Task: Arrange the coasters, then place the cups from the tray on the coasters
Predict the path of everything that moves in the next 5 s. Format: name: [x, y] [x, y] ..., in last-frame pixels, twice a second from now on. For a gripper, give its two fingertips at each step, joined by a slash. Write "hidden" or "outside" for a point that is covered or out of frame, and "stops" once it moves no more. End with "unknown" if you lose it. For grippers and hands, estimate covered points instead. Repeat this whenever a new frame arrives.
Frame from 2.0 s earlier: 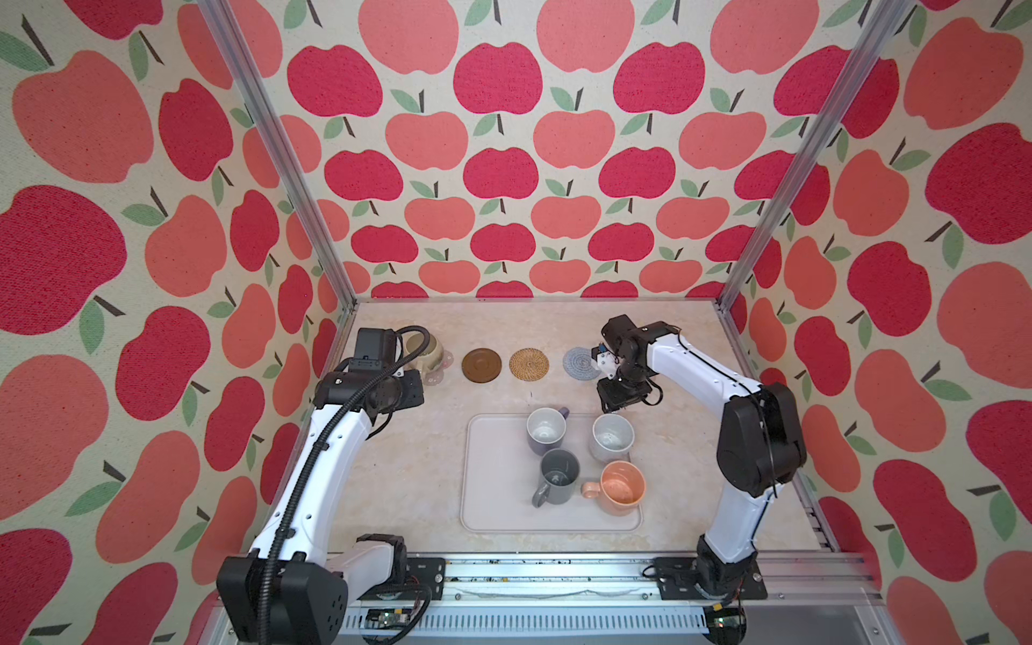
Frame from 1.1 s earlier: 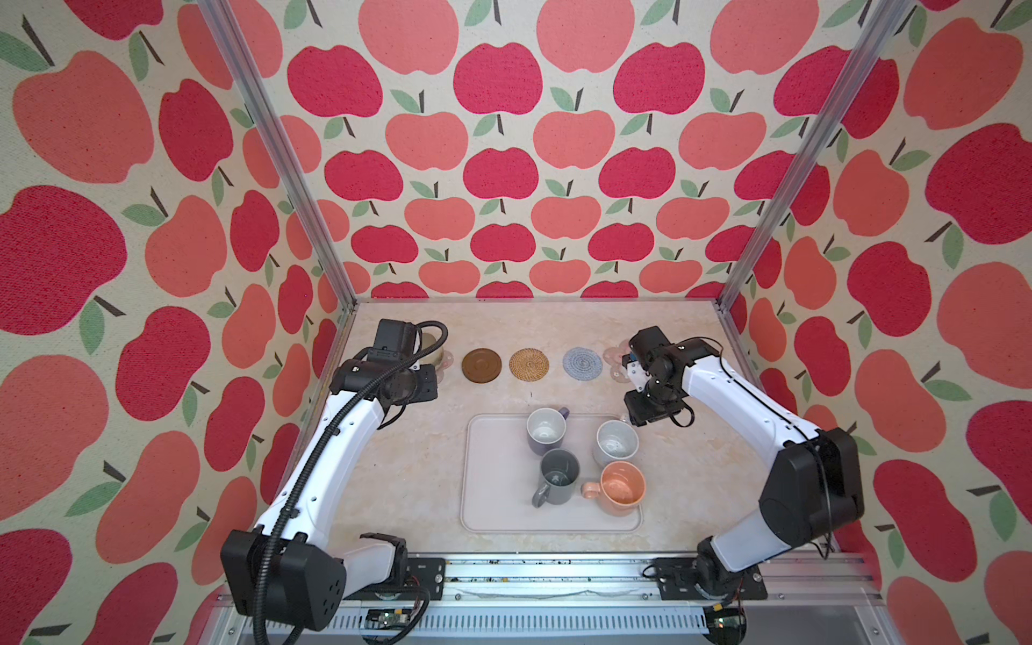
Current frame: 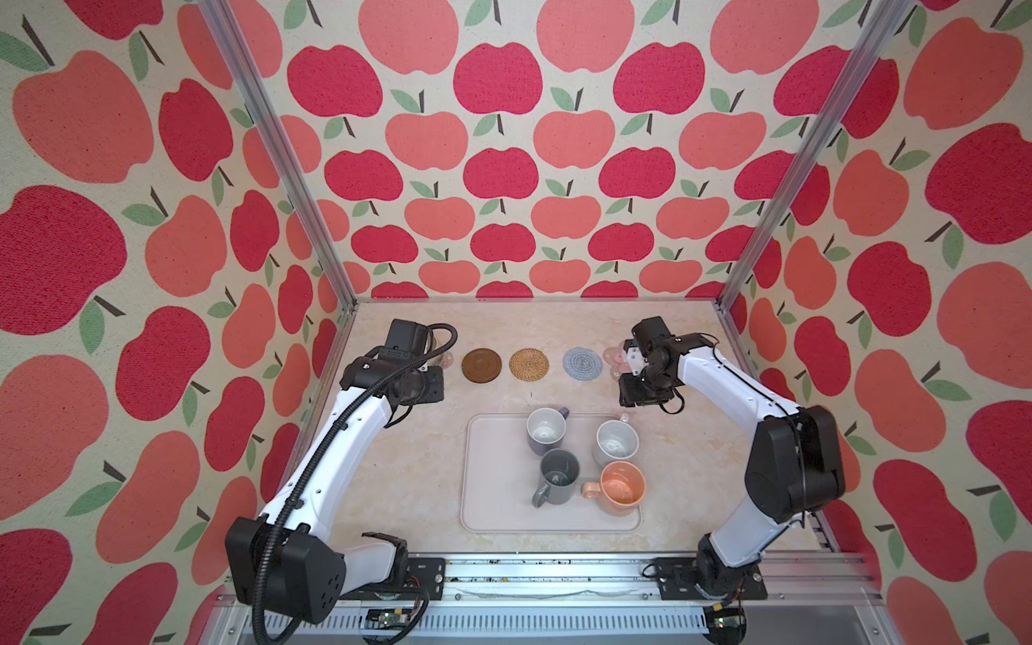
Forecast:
white mug: [616, 442] [616, 442] [616, 443] [616, 443] [614, 443] [607, 437] [600, 433] [597, 431] [603, 427] [607, 422] [621, 398]
right gripper: [622, 406]/[634, 405] [629, 424]/[640, 422] [640, 442]/[650, 440] [650, 456]/[660, 453] [637, 463]/[647, 460] [627, 457]/[637, 454] [614, 455]/[623, 453] [612, 453]/[621, 452] [614, 451]/[622, 449] [617, 446]/[625, 444] [627, 426]/[635, 424]

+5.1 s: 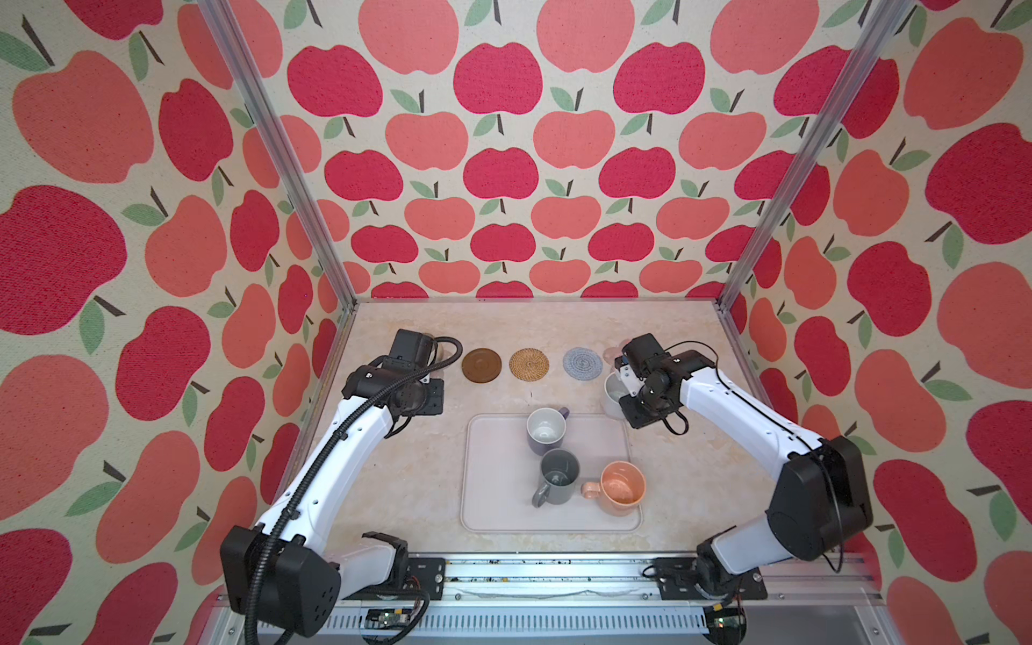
white mug: [624, 392] [633, 369] [640, 351] stops
left gripper: [426, 411]/[439, 408] [429, 406]/[442, 403] [432, 400]/[445, 397] [434, 395]/[447, 392] [437, 392]/[450, 389] stops
right gripper: [629, 421]/[637, 419] [636, 398]/[644, 396] [641, 378]/[649, 376] [639, 371]/[647, 369] stops

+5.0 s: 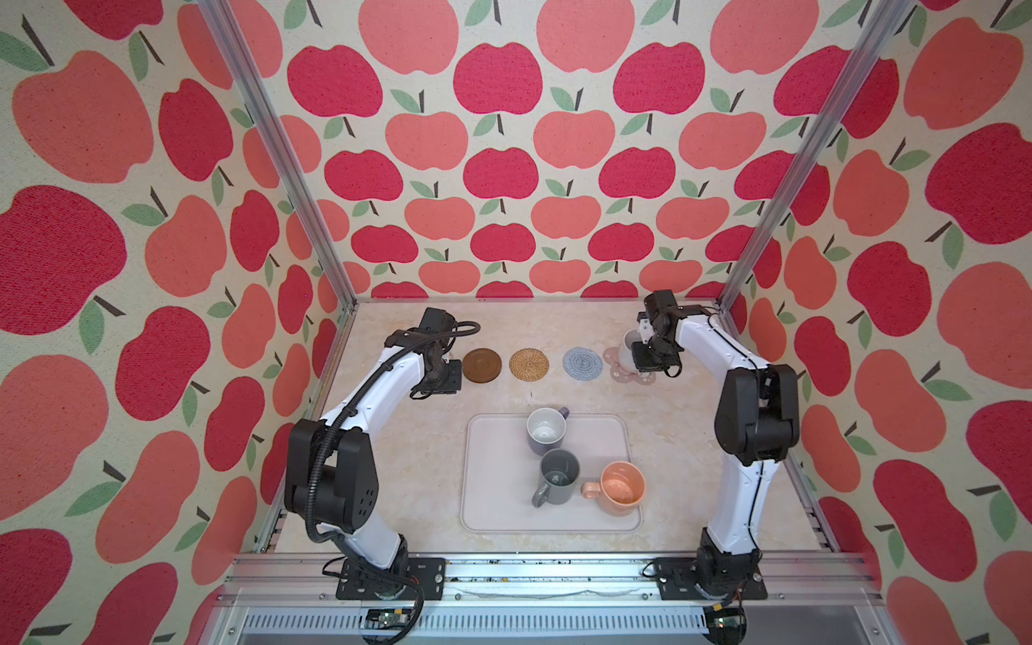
purple mug with white interior: [547, 431] [547, 431] [547, 431] [547, 431] [547, 431] [545, 431] [542, 429] [533, 433] [524, 437] stops
left gripper: [443, 390]/[456, 387] [445, 390]/[458, 387] [464, 389]/[477, 389] [484, 387]/[497, 390] [546, 399]/[556, 404] [559, 408]/[569, 413] [552, 406]/[561, 409] [523, 410]/[534, 412] [495, 417]/[506, 418] [485, 429]/[497, 431] [489, 398]/[500, 398]
right gripper: [637, 369]/[647, 368] [637, 368]/[648, 366] [645, 377]/[657, 376] [653, 387]/[666, 385] [664, 394]/[677, 392] [669, 398]/[681, 396] [668, 398]/[681, 397] [663, 394]/[676, 393] [657, 390]/[670, 388] stops

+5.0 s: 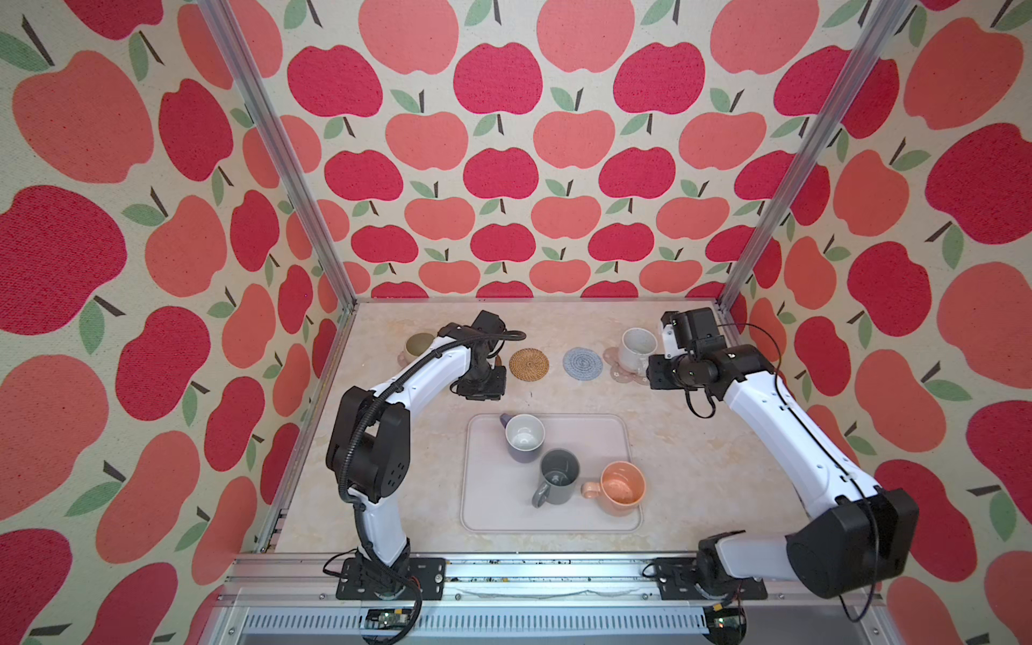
left gripper: [489, 398]/[500, 398] [497, 406]/[508, 406] [491, 425]/[503, 426] [487, 443]/[500, 444] [487, 456]/[499, 458] [493, 466]/[504, 468] [501, 470]/[510, 473] [510, 475]/[518, 478] [514, 473]/[522, 476] [514, 468]/[522, 472] [510, 453]/[518, 456]

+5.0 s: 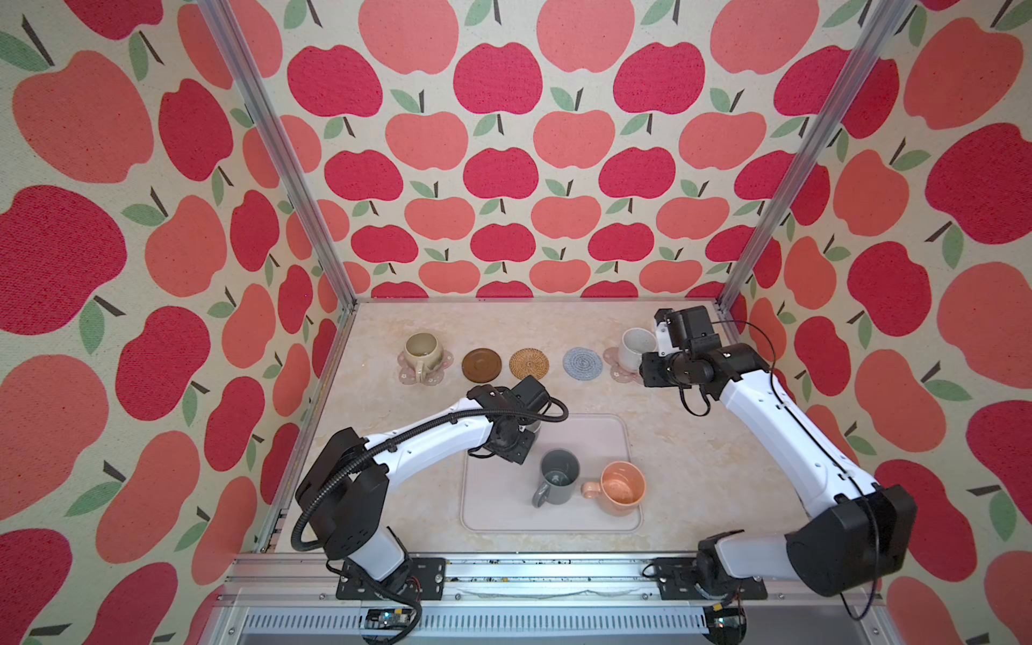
purple mug with white interior: [519, 432] [498, 384] [487, 360] stops
left gripper: [511, 456]/[519, 460] [493, 408]/[501, 410] [483, 385]/[491, 386] [480, 376]/[488, 377] [479, 372]/[487, 374] [478, 373]/[486, 375] [477, 374]/[485, 376] [477, 374]/[486, 376] [477, 376]/[487, 377] [476, 376]/[488, 377] [465, 373]/[480, 374]

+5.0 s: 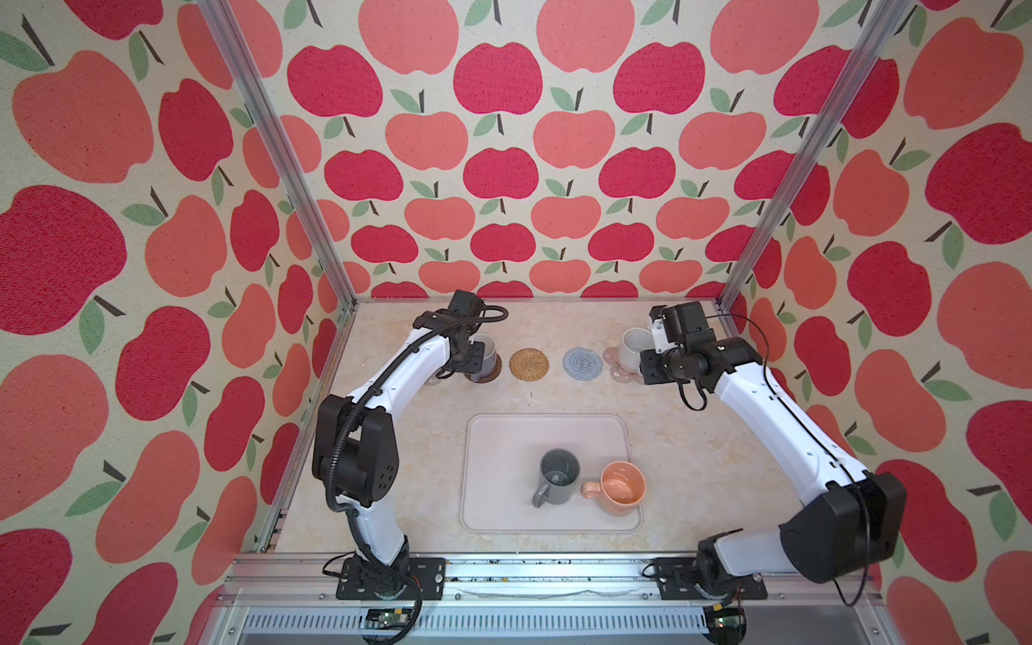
orange mug: [619, 487] [619, 487] [619, 487] [619, 487] [619, 487] [619, 487] [619, 488] [620, 489] [621, 488] [621, 476] [614, 460]
left gripper: [464, 372]/[479, 374] [464, 394]/[479, 396] [461, 413]/[476, 416] stops
right gripper: [643, 381]/[656, 379] [631, 397]/[643, 400] [608, 421]/[619, 432] [589, 471]/[599, 482] [581, 486]/[591, 497] [580, 485]/[590, 496] [579, 484]/[589, 494] [579, 485]/[587, 493] [582, 479]/[589, 485] [588, 459]/[595, 465] [587, 435]/[593, 442]

